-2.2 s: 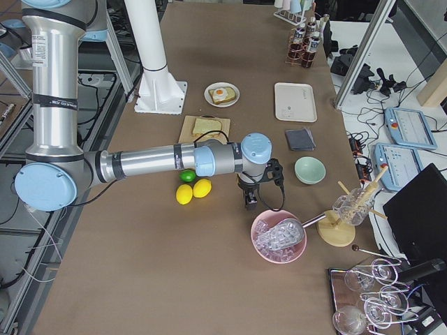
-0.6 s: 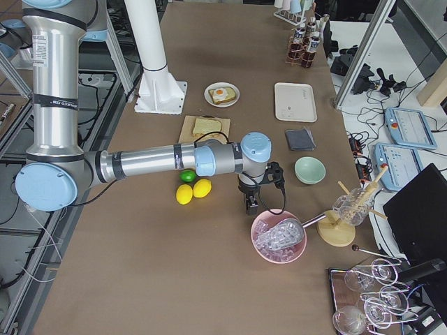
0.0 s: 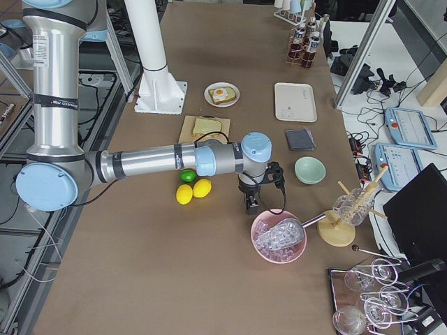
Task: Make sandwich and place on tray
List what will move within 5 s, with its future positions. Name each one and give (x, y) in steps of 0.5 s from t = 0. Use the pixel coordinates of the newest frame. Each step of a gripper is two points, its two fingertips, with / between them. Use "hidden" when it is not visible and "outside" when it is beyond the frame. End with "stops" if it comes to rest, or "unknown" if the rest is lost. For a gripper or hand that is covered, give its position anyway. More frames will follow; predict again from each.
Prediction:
plain bread slice: (207, 127) (207, 127) (207, 127) (207, 127) (207, 127) (207, 127) (207, 127) (207, 127) (207, 127) (210, 115) (218, 98)
robot's right gripper: (243, 190)/(248, 211) (241, 190)/(247, 212) (241, 184)/(247, 205) (239, 152)/(241, 171) (228, 125)/(227, 141) (214, 120)/(211, 133) (208, 124)/(205, 137) (208, 128)/(205, 138) (207, 131)/(207, 132) (211, 119)/(211, 120) (216, 96)/(216, 97)

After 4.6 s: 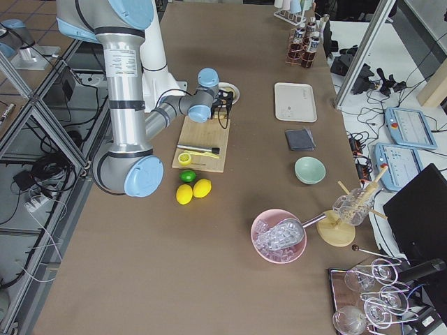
plain bread slice: (211, 112) (219, 97) (220, 95) (221, 93) stops
robot's left gripper: outside outside outside outside outside outside outside/(239, 3) (238, 17)/(238, 21) (234, 39)/(234, 45) (227, 63)/(227, 69) (220, 75)/(220, 80)
robot's right gripper: (212, 115)/(212, 116) (217, 93)/(217, 94) (219, 85)/(219, 86) (220, 88)/(220, 89) (221, 94)/(221, 94) (222, 92)/(222, 97) (230, 85)/(230, 100) (245, 89)/(243, 106) (253, 110)/(252, 127) (255, 133)/(255, 151) (253, 145)/(253, 164)

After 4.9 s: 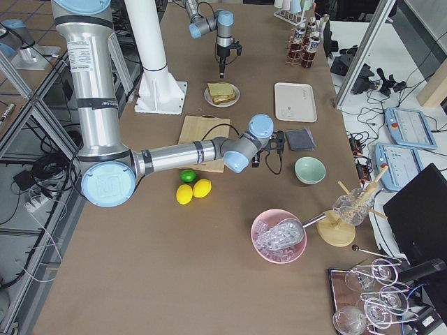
plain bread slice: (221, 90) (221, 90) (221, 90) (233, 89) (247, 88) (267, 90) (286, 93) (296, 94) stops
round white plate: (222, 95) (222, 95) (222, 95) (236, 93) (251, 92) (269, 94) (288, 97) (298, 98) stops
bread slice with fried egg: (222, 95) (222, 95) (222, 95) (236, 93) (251, 93) (269, 95) (288, 98) (297, 99) stops
robot's left gripper: (221, 73)/(221, 78) (219, 81)/(219, 85) (218, 85)/(218, 86) (222, 83)/(222, 83) (250, 81)/(251, 82) (284, 84)/(284, 84) (288, 84)/(289, 85) (279, 68)/(283, 73) (277, 32)/(278, 40) (270, 5)/(269, 11) outside
robot's right gripper: (254, 143)/(254, 162) (252, 146)/(253, 165) (252, 146)/(252, 165) (252, 145)/(252, 164) (253, 143)/(253, 162) (251, 140)/(252, 160) (250, 140)/(251, 159) (253, 137)/(254, 156) (264, 150)/(268, 169) (266, 175)/(271, 195) (262, 193)/(268, 215)

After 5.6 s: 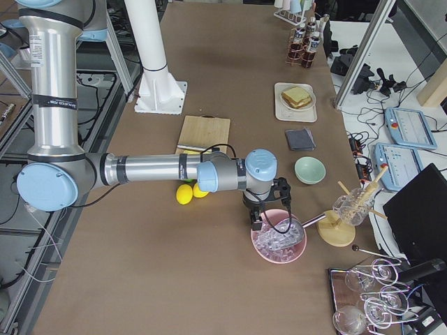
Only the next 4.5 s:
robot's right gripper: (251, 203)/(255, 226) (243, 202)/(247, 225) (244, 201)/(248, 224) (243, 199)/(248, 221) stops

